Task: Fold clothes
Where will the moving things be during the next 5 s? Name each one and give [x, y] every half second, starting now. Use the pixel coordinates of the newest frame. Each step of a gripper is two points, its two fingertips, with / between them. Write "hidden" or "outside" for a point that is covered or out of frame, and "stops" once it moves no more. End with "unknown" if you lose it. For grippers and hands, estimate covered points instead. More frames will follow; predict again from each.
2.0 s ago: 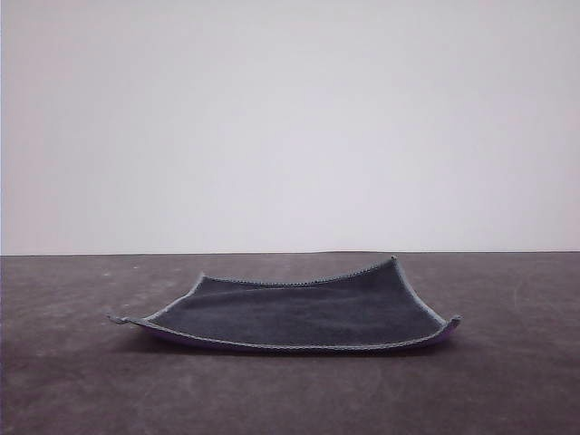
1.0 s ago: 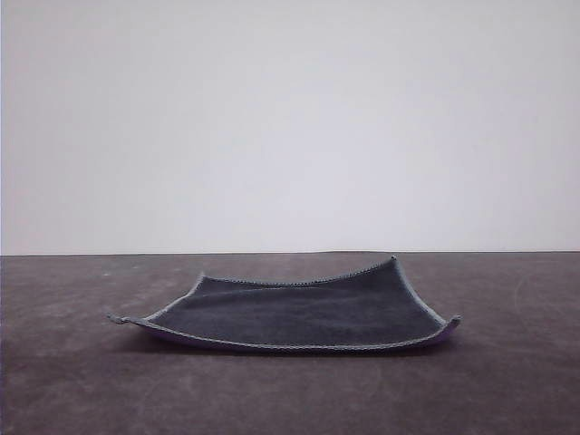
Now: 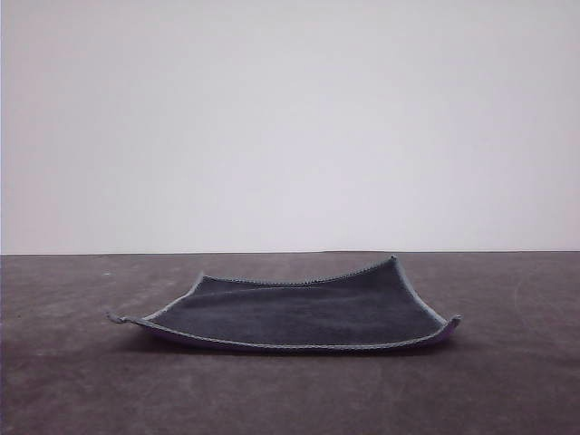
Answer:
purple and grey cloth: [299, 313] [299, 313] [299, 313] [299, 313] [299, 313] [299, 313] [299, 313] [299, 313] [299, 313] [298, 305] [295, 294]
robot's left gripper: outside outside [50, 178]/[52, 178] [47, 192]/[80, 171] [107, 209]/[131, 190] [184, 253]/[205, 236] [205, 284]/[225, 268] [215, 284]/[231, 271] [222, 278]/[222, 278] [208, 241]/[208, 240] [183, 256]/[184, 255]
robot's right gripper: outside [557, 70]/[558, 71] [476, 194]/[476, 194] [452, 198]/[488, 218] [427, 189]/[459, 211] [382, 229]/[408, 250] [353, 261]/[379, 282] [363, 272]/[376, 281] [367, 271]/[367, 272] [373, 237]/[373, 237] [389, 244]/[389, 244]

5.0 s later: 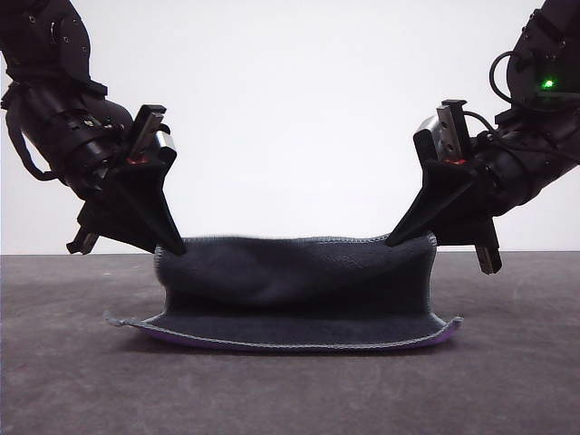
purple and grey cloth: [295, 294] [297, 300] [300, 315] [301, 318] [301, 318] [301, 318] [258, 318] [238, 308] [225, 308] stops
robot's left gripper: [183, 256]/[184, 255] [167, 272]/[188, 241] [168, 243]/[187, 211] [84, 131]/[111, 117] outside/[29, 96] outside/[33, 95] outside/[34, 95] outside/[34, 95] outside/[33, 95] outside/[33, 95] outside/[26, 96]
robot's right gripper: [389, 244]/[389, 244] [386, 225]/[399, 261] [389, 184]/[401, 222] [478, 94]/[503, 114] [478, 227]/[511, 251] [408, 302]/[429, 325] [357, 284]/[357, 284] [237, 255]/[237, 255] [178, 234]/[199, 261] [170, 229]/[192, 259] [290, 176]/[312, 195]

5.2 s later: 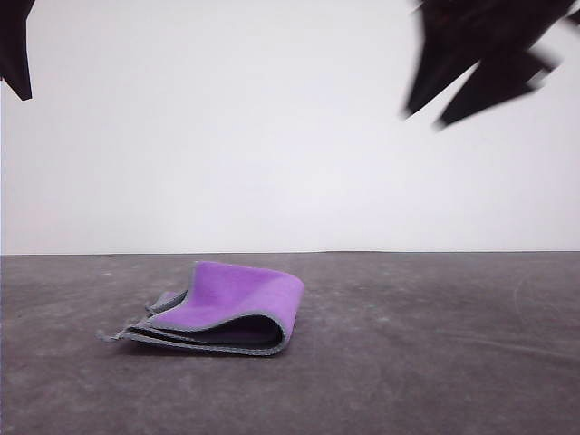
robot's left gripper: outside/[20, 98] outside/[21, 97] [3, 101]/[3, 101] [8, 99]/[8, 99] [10, 84]/[10, 84] outside outside outside stops
robot's right gripper: [395, 120]/[418, 131] [565, 85]/outside [573, 85]/[574, 85] [571, 82]/[571, 82] [567, 78]/[568, 78] [567, 78]/[568, 78] [567, 78]/[567, 78] [566, 77]/[566, 77] [566, 77]/[566, 77] [568, 58]/[568, 58] outside

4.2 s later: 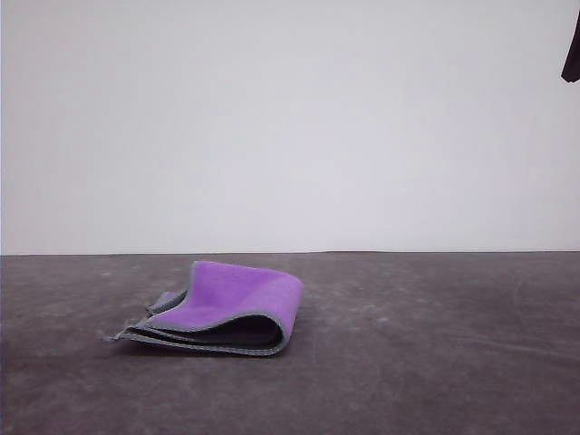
robot's right gripper: [566, 77]/[567, 77] outside outside outside outside stops

